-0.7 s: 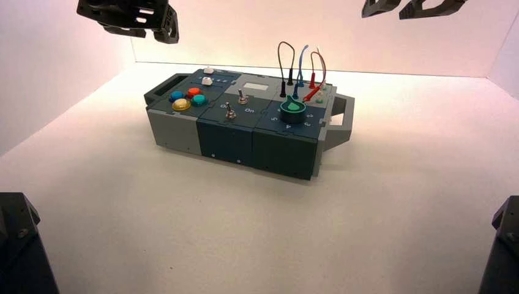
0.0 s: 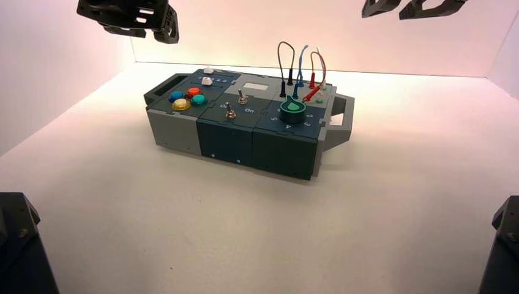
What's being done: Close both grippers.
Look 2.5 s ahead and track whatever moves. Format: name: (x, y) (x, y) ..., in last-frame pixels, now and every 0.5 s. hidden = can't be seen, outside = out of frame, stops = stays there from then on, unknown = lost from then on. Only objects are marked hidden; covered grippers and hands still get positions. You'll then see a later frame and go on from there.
robot's right gripper: (396, 7) (395, 11) (396, 11) outside outside (400, 15)

